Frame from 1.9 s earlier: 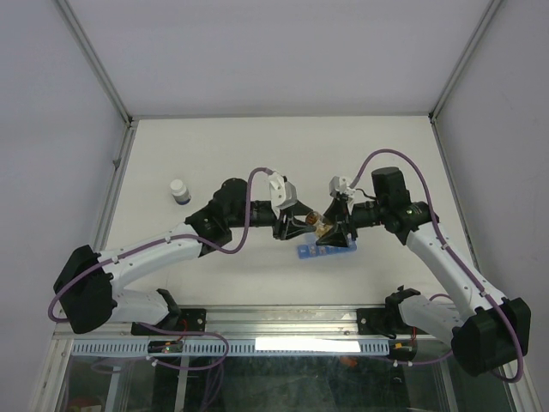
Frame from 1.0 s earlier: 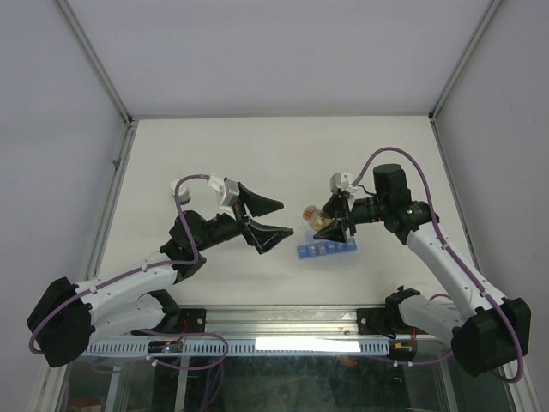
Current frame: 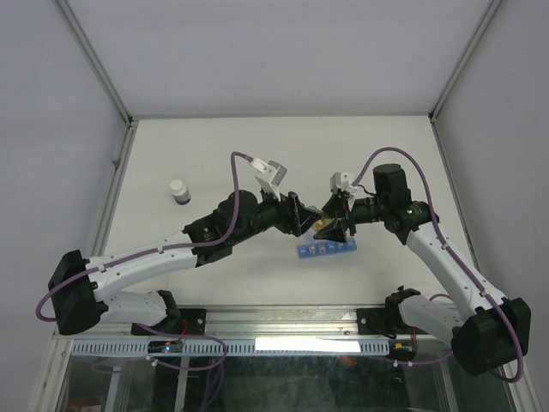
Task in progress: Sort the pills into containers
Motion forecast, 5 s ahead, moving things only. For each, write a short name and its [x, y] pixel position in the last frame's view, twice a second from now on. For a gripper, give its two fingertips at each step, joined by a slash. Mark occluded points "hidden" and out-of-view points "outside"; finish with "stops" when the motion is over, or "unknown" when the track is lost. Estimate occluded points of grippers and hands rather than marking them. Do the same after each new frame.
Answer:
robot's left gripper: [305, 206]/[321, 215] [313, 211]/[321, 217] [319, 215]/[320, 228] [297, 209]/[306, 241] [289, 215]/[296, 238] [286, 213]/[298, 231] [290, 206]/[306, 225] [295, 198]/[313, 218] [302, 190]/[324, 208] [309, 200]/[325, 214] [316, 208]/[323, 215]

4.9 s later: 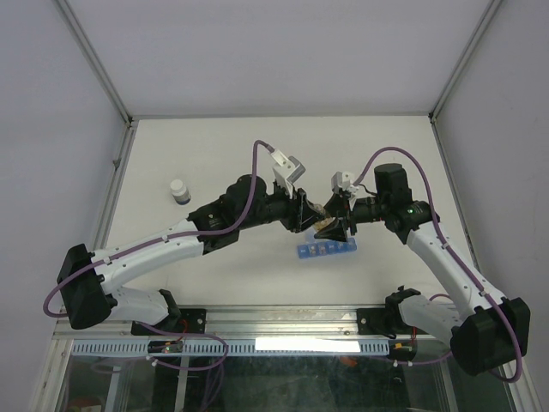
robot's left gripper: [316, 208]/[323, 215] [314, 213]/[315, 227] [289, 199]/[299, 232] [295, 202]/[311, 219] [301, 204]/[318, 216] [311, 212]/[316, 219] [303, 200]/[310, 237] [285, 195]/[301, 218] [295, 199]/[316, 212] [310, 209]/[315, 213] [308, 211]/[314, 244]

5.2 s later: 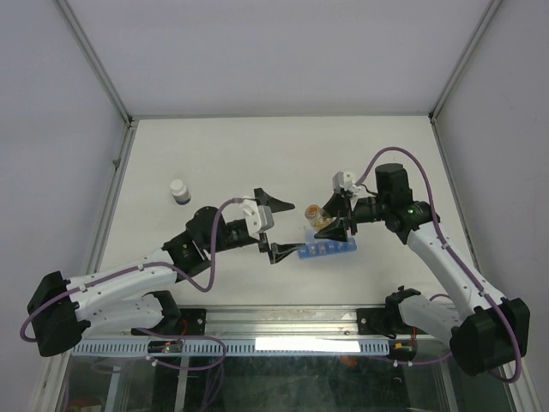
robot's left gripper: [295, 207]/[305, 243] [295, 198]/[313, 218] [308, 203]/[321, 213] [315, 209]/[322, 217] [302, 204]/[315, 236] [302, 193]/[322, 212] [311, 201]/[327, 215] [316, 207]/[323, 213] [315, 208]/[321, 218] [301, 199]/[319, 225] [314, 204]/[325, 217]

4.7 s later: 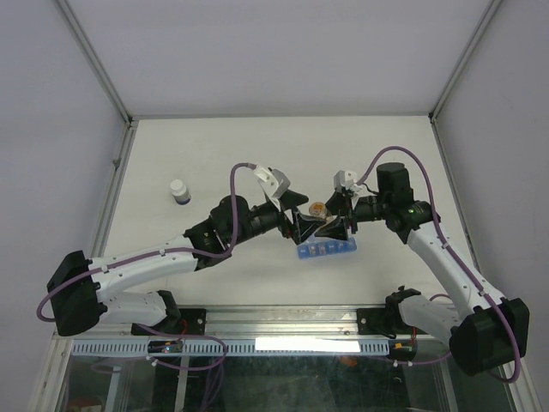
clear pill bottle with orange pills: [320, 215] [322, 215] [315, 215] [265, 191] [227, 166] [214, 157] [212, 156] stops
robot's left gripper: [309, 199]/[326, 220] [318, 208]/[322, 212] [308, 205]/[314, 212] [255, 183]/[263, 186] [214, 157]/[223, 156] [204, 147]/[213, 145] [195, 150]/[213, 146] [204, 140]/[229, 138] [271, 208]/[284, 227] [288, 241]/[294, 269] [298, 238]/[304, 261]
robot's right gripper: [314, 232]/[314, 216] [315, 231]/[315, 215] [315, 237]/[315, 209] [316, 236]/[317, 206] [317, 235]/[318, 205] [317, 234]/[318, 204] [317, 233]/[319, 203] [319, 229]/[322, 201] [328, 246]/[325, 213] [326, 249]/[326, 227] [322, 239]/[325, 226]

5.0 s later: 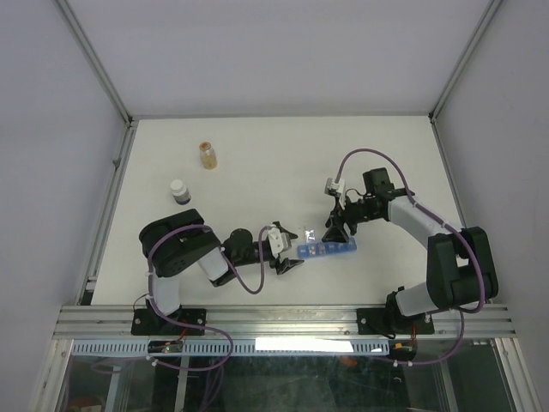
robot's right gripper: [322, 239]/[325, 226] [321, 226]/[323, 224] [316, 229]/[316, 228] [311, 230]/[311, 230] [312, 248]/[312, 248] [313, 241]/[313, 241] [312, 244]/[312, 244] [316, 236]/[317, 236] [317, 236]/[317, 234] [310, 245]/[310, 243] [307, 246]/[307, 245]

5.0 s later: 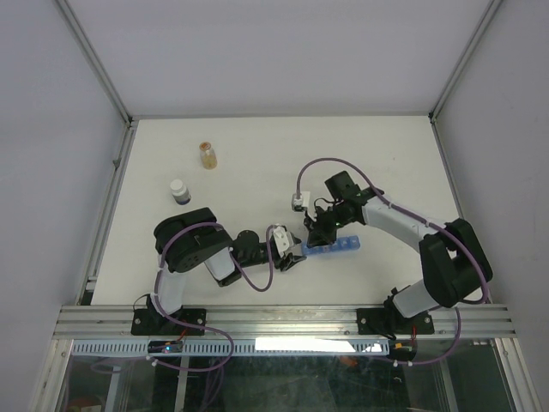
robot's left gripper: [302, 242]/[307, 257] [303, 244]/[306, 254] [298, 245]/[302, 258] [289, 229]/[301, 253] [266, 167]/[290, 188] [242, 144]/[267, 164] [239, 146]/[263, 168] [233, 149]/[256, 172] [235, 152]/[258, 176] [241, 152]/[264, 175] [242, 152]/[266, 174]
robot's right gripper: [307, 246]/[307, 245] [310, 253]/[310, 253] [315, 235]/[317, 227] [324, 227]/[331, 214] [346, 174]/[372, 153] [360, 144]/[392, 124] [366, 143]/[401, 126] stops

